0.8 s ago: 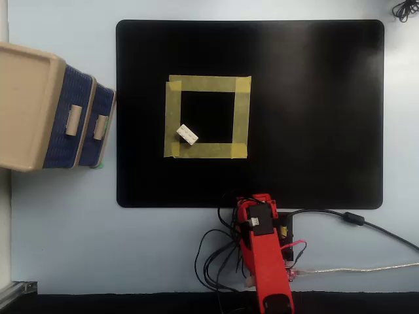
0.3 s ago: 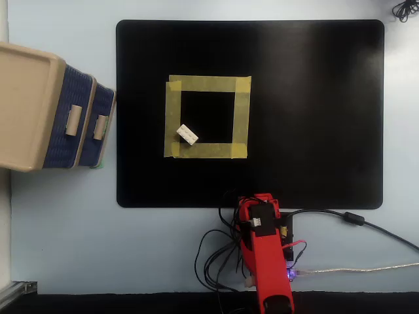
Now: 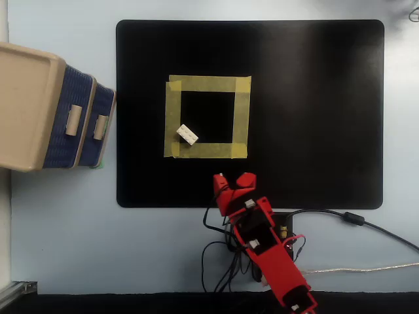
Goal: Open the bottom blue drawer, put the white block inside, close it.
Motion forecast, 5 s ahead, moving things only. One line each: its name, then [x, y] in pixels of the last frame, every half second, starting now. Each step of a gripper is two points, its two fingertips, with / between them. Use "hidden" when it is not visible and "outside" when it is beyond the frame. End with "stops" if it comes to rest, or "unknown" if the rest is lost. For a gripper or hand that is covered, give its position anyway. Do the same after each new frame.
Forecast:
blue drawer with beige handle: [76, 122] [76, 122] [76, 122] [76, 122] [89, 125] [111, 130] stops
red robot gripper: [219, 175]/[249, 174] [138, 147]/[155, 153] [114, 134]/[129, 136] [96, 124]/[109, 122] [109, 126]/[119, 126] [147, 136]/[161, 140] [176, 148]/[195, 142] [181, 141]/[197, 127] [183, 139]/[195, 129] [183, 139]/[191, 131] [137, 136]/[150, 132]

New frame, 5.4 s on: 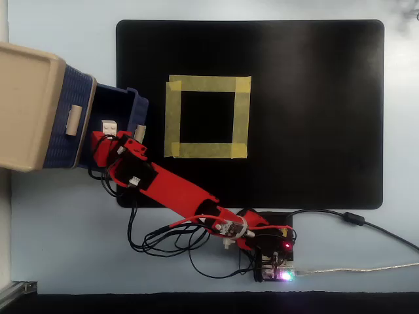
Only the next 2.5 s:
blue drawer with beige handle: [111, 130] [99, 127] [88, 125] [76, 122] stops
red robot gripper: [100, 133]/[118, 133] [100, 129]/[114, 130] [99, 125]/[110, 126] [99, 120]/[107, 123] [215, 157]/[222, 158] [254, 201]/[259, 201]

